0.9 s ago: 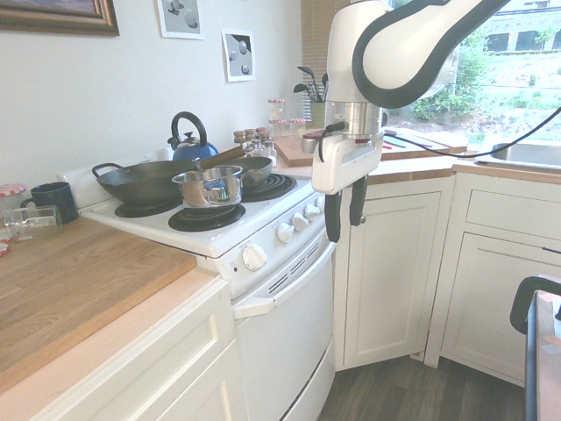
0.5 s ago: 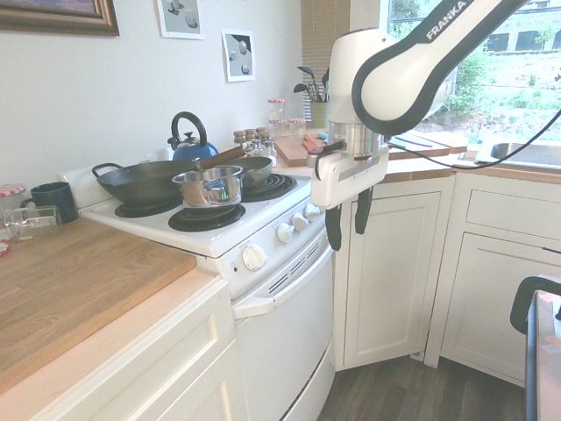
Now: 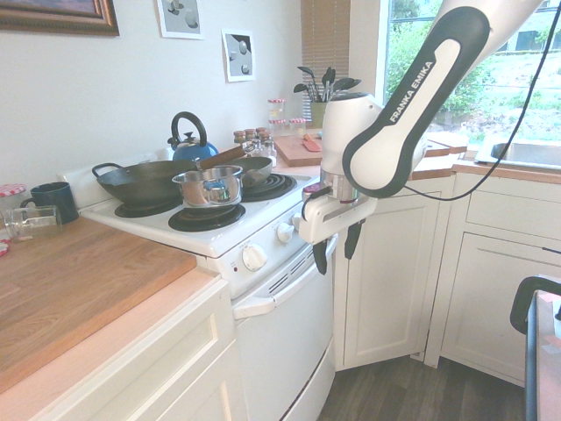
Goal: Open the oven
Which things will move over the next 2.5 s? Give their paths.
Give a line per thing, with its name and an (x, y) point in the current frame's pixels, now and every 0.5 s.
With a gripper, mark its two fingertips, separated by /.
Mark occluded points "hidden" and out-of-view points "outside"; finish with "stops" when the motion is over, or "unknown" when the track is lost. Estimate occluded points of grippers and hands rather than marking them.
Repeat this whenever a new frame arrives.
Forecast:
white oven door: (287, 332) (287, 332) (287, 332) (292, 334) (304, 340) (314, 345)
robot gripper: (323, 274)/(348, 259) (297, 275)/(321, 261) (288, 280)/(310, 266) (298, 290)/(317, 275) (330, 305)/(346, 288) (356, 317)/(369, 299)

